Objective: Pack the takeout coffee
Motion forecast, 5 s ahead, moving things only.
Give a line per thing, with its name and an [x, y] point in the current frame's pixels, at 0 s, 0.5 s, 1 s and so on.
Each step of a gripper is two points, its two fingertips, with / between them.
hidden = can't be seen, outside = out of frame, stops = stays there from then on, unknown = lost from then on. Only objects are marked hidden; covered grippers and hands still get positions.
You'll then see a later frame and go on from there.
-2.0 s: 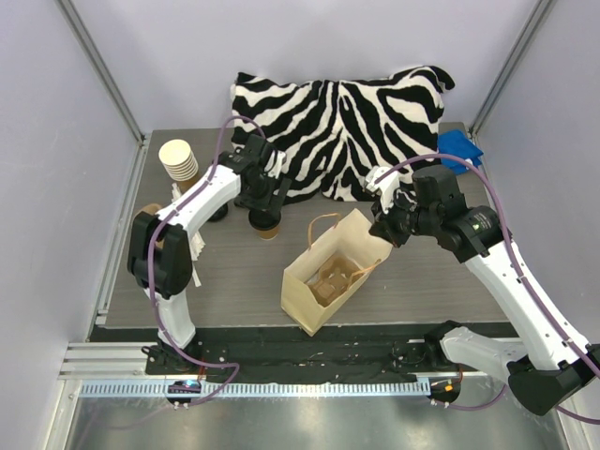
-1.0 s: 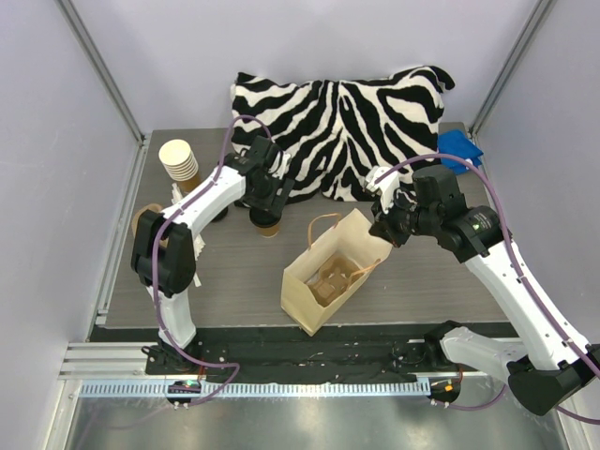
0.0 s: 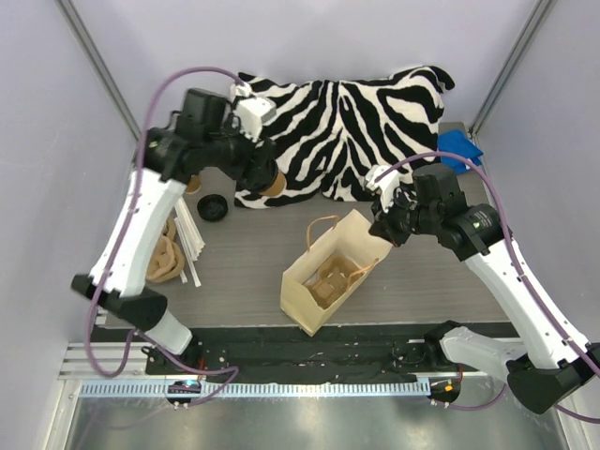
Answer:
brown coffee cup with black lid: [268, 180] [297, 187] [345, 238] hidden hidden hidden hidden hidden hidden hidden hidden
tan paper bag with handles: [334, 271] [331, 271] [331, 267] [335, 256] [338, 257] [340, 261] [343, 269] [344, 277] [344, 278] [340, 277] [333, 274]
brown pulp cup carrier: [333, 280] [331, 280] [331, 277] [338, 261] [342, 259] [343, 258] [341, 263] [339, 269] [339, 270] [336, 270] [329, 269]
robot's left gripper: [250, 163]/[270, 178] [281, 165]/[293, 194] [328, 217]/[332, 250] [311, 245]/[314, 275] [313, 250]/[316, 280] [327, 251]/[329, 280] [334, 251]/[336, 278] [330, 265]/[329, 291] [330, 266]/[329, 292] [328, 263]/[328, 289] [328, 258]/[329, 283]
robot's right gripper: [370, 230]/[370, 230] [368, 230]/[368, 230] [366, 228]/[366, 228] [372, 228]/[372, 228] [380, 240]/[380, 240] [380, 247]/[380, 247] [384, 253]/[384, 253] [373, 263]/[388, 236] [368, 259]/[375, 233] [360, 252]/[360, 252] [355, 254]/[355, 254]

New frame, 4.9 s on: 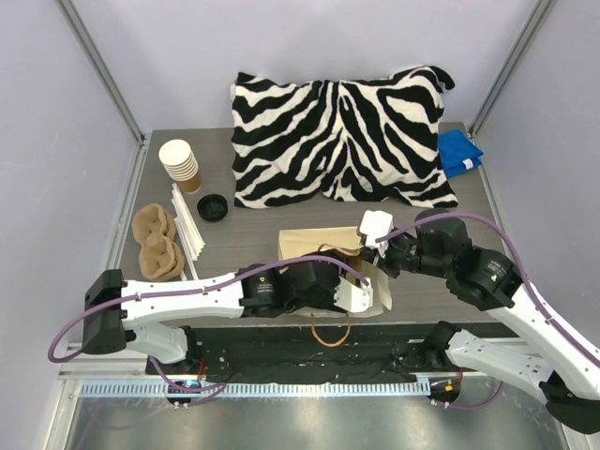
tan paper bag with handles: [334, 272] [330, 278] [327, 279] [325, 276] [324, 272] [322, 263] [322, 255] [322, 246] [322, 243] [320, 244] [318, 248]
brown pulp cup carrier: [332, 269] [322, 269] [317, 267] [316, 265] [315, 263] hidden hidden hidden hidden hidden hidden
robot's left gripper: [329, 258]/[329, 284] [329, 260]/[329, 285] [333, 260]/[332, 284] [329, 254]/[329, 278] [328, 254]/[326, 278] [327, 253]/[324, 277] [331, 248]/[328, 272] [333, 247]/[330, 271] [335, 245]/[331, 269] [333, 243]/[329, 271] [329, 246]/[325, 277]
robot's right gripper: [356, 253]/[356, 253] [354, 252]/[354, 252] [352, 250]/[352, 250] [350, 251]/[350, 251] [343, 247]/[343, 247] [337, 241]/[337, 241] [336, 234]/[336, 234] [336, 229]/[336, 229] stops

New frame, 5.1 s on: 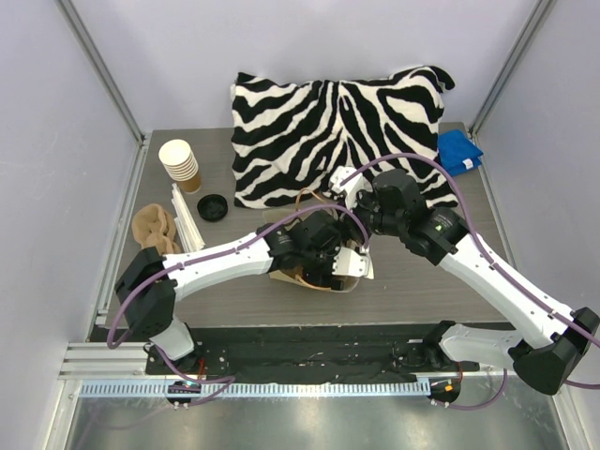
tan paper bag with handles: [317, 248] [316, 249] [315, 249] [314, 248] [314, 246] [314, 245] [313, 235] [318, 233] [319, 232] [322, 231] [323, 231]
brown pulp cup carrier: hidden hidden [311, 255] [311, 253] [312, 251] [312, 247] [315, 237] [320, 233] [321, 233] stops
robot's left gripper: [328, 246]/[324, 278] [326, 247]/[322, 278] [324, 243]/[320, 276] [327, 237]/[324, 270] [322, 220]/[323, 254] [308, 202]/[315, 224] [238, 144]/[247, 150] [197, 214]/[204, 213] [197, 262]/[201, 283] [209, 272]/[199, 289] [204, 277]/[196, 287]
robot's right gripper: [334, 227]/[334, 227] [337, 222]/[337, 222] [339, 220]/[339, 220] [340, 219]/[340, 219] [341, 221]/[341, 221] [341, 222]/[341, 222] [352, 226]/[352, 226] [355, 226]/[355, 226] stops

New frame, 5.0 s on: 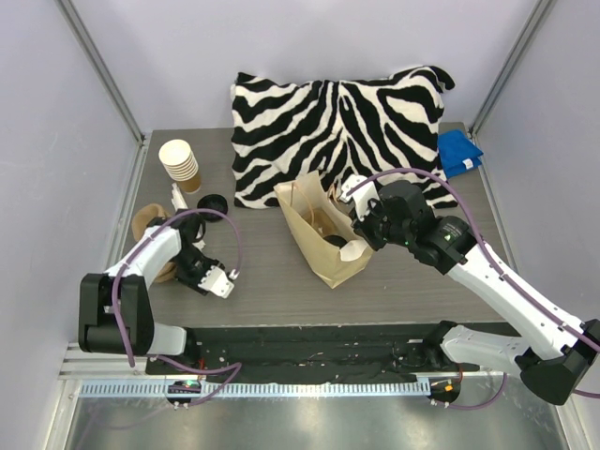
white wrapped straw: hidden hidden hidden hidden hidden [241, 147] [268, 112] [298, 142] [326, 186] [328, 209] [331, 210]
robot's left gripper: [204, 278]/[196, 288] [204, 280]/[199, 287] [202, 285]/[202, 285] [218, 272]/[218, 272] [251, 220]/[251, 220] [248, 109]/[248, 109] [246, 64]/[246, 64] [283, 70]/[283, 70] [315, 134]/[315, 134] [318, 167]/[323, 163] [309, 163]/[322, 156]
robot's right gripper: [356, 230]/[356, 230] [357, 230]/[357, 230] [357, 230]/[357, 230] [356, 229]/[356, 229] [356, 229]/[356, 229] [353, 234]/[360, 227] [353, 229]/[367, 216] [354, 219]/[376, 200] [356, 211]/[382, 190] [359, 208]/[386, 187] [362, 205]/[389, 184]

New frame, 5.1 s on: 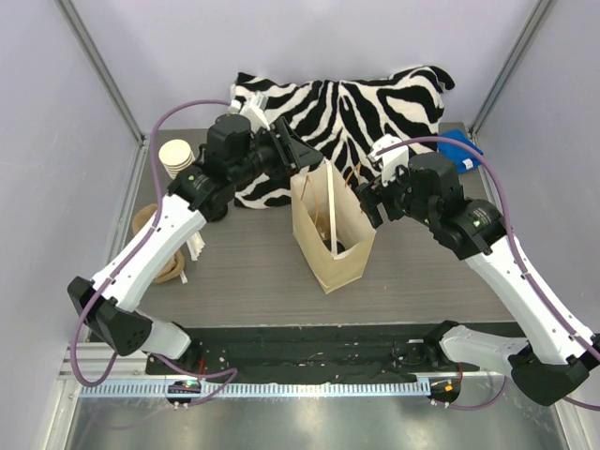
white wrapped straw: [332, 209] [332, 209] [332, 210] [332, 211] [332, 211] [332, 211] [337, 208] [338, 197] [339, 209] [336, 217] [335, 217]
robot's left gripper: [307, 160]/[320, 154] [316, 145]/[322, 145] [320, 169]/[331, 167] [323, 172]/[334, 170] [324, 175]/[335, 173] [329, 176]/[335, 175] [331, 167]/[331, 167] [326, 153]/[326, 153] [331, 171]/[333, 170] [318, 167]/[337, 164] [271, 134]/[306, 135]
robot's right gripper: [362, 205]/[390, 184] [362, 201]/[389, 180] [361, 199]/[389, 179] [361, 199]/[389, 179] [359, 199]/[386, 180] [358, 198]/[385, 179] [358, 198]/[385, 179] [358, 199]/[385, 180] [358, 199]/[385, 180] [358, 198]/[385, 179] [357, 185]/[386, 166]

